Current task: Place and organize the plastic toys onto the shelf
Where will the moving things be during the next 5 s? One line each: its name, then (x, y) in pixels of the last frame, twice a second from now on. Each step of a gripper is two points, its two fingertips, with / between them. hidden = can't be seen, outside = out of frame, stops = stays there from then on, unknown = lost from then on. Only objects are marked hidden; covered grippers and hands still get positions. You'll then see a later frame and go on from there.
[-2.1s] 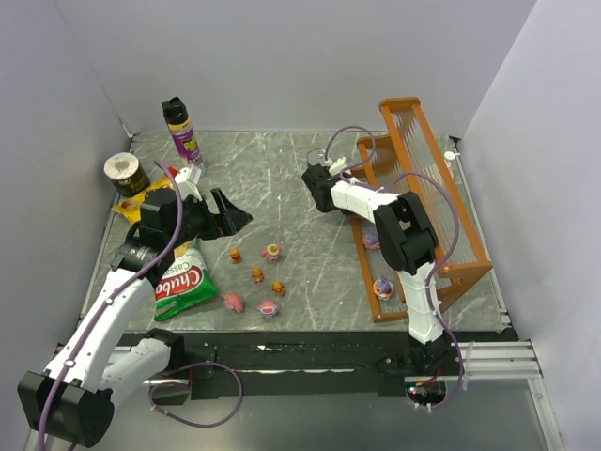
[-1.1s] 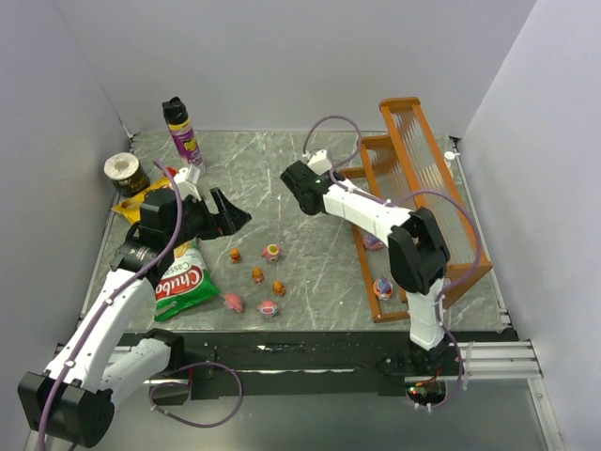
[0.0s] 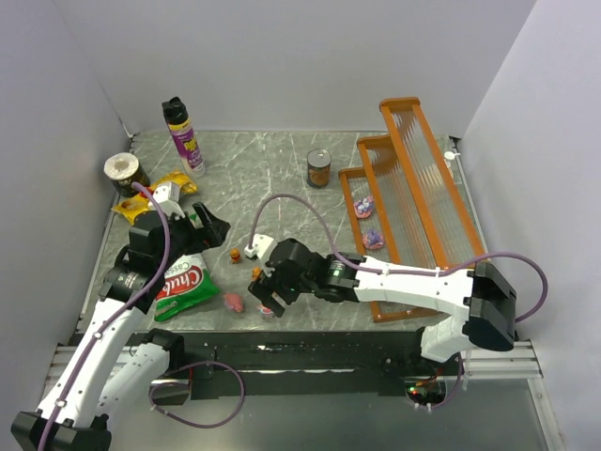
robot's right gripper: (264, 303)/(281, 276) (259, 319)/(269, 295) (262, 320)/(269, 299) (265, 315)/(272, 300) (280, 253)/(293, 240) (391, 192)/(412, 190) (421, 202)/(442, 201) (429, 215)/(449, 215) (434, 218)/(455, 218) (435, 221)/(456, 220) (430, 217)/(450, 216)

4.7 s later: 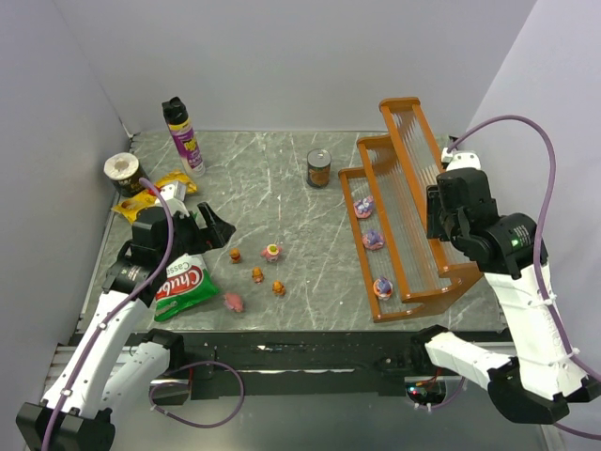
robot's right gripper: (433, 220)/(454, 220) (430, 217)/(450, 216) (429, 213)/(450, 212) (425, 213)/(450, 212) (429, 213)/(450, 213) (434, 220)/(455, 220) (434, 224)/(455, 223) (431, 225)/(460, 224) (427, 223)/(464, 221) (425, 205)/(465, 204) (317, 212)/(348, 193)

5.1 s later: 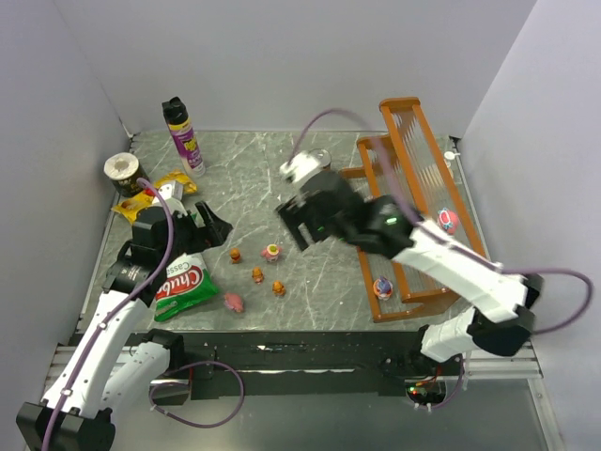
robot's left gripper: (202, 231)/(229, 224) (180, 231)/(209, 218) (175, 233)/(204, 218) (174, 234)/(203, 219) (174, 234)/(203, 219) (174, 234)/(203, 219) (175, 234)/(204, 219) (178, 235)/(206, 220) stops
robot's right gripper: (290, 231)/(317, 210) (236, 297)/(256, 271) (220, 307)/(240, 286) (225, 309)/(242, 293) (232, 304)/(244, 293) (256, 241)/(272, 230) (340, 177)/(360, 172) (402, 166)/(422, 164) (427, 171)/(447, 171) (422, 175)/(440, 173) (423, 177)/(441, 174)

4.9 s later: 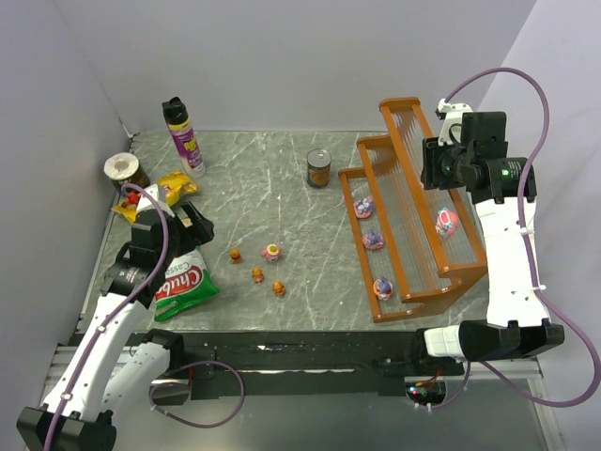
robot's right gripper: (423, 177)/(441, 175) (423, 177)/(441, 174) (423, 177)/(441, 175) (422, 176)/(440, 174) (413, 178)/(448, 174) (407, 167)/(444, 163) (340, 181)/(372, 162) (282, 245)/(296, 218) (272, 266)/(283, 242) (265, 261)/(271, 239) (269, 254)/(272, 248)

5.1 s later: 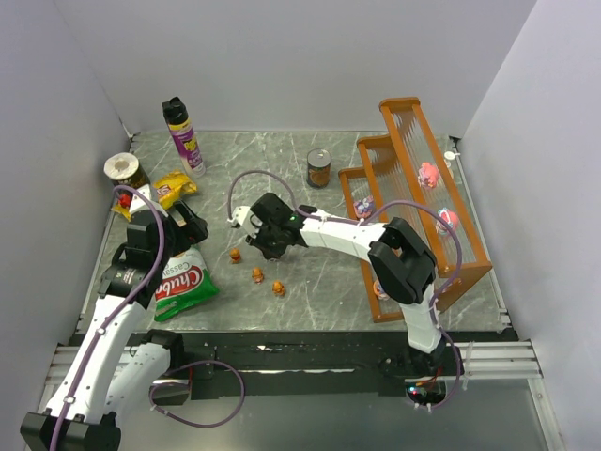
pink toy with yellow hat: (271, 252) (277, 249) hidden hidden hidden hidden hidden hidden hidden hidden (416, 141)
robot's right gripper: (269, 254)/(272, 248) (270, 251)/(279, 243) (273, 260)/(285, 250) (270, 258)/(283, 246) (267, 254)/(278, 243) (269, 252)/(279, 242) (275, 197)/(289, 188) (348, 162)/(366, 158) (400, 136)/(419, 136) (406, 135)/(423, 135) (409, 141)/(426, 140)

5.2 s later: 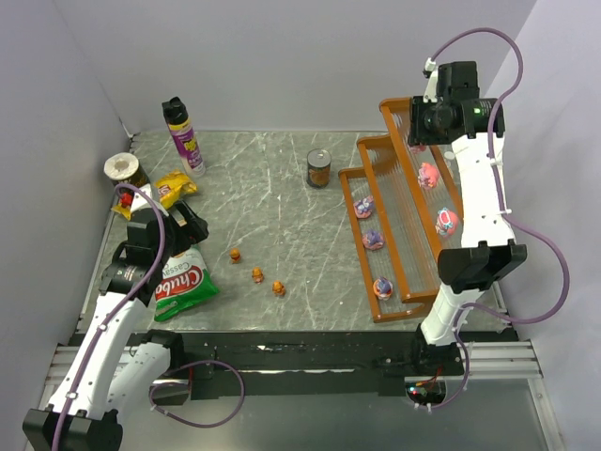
robot's right gripper: (410, 140)/(427, 140) (410, 139)/(427, 138) (409, 139)/(426, 138) (405, 139)/(428, 137) (396, 144)/(428, 142) (405, 124)/(441, 122) (369, 164)/(403, 154) (318, 218)/(341, 197) (265, 268)/(282, 243) (269, 305)/(276, 282) (269, 300)/(275, 280)

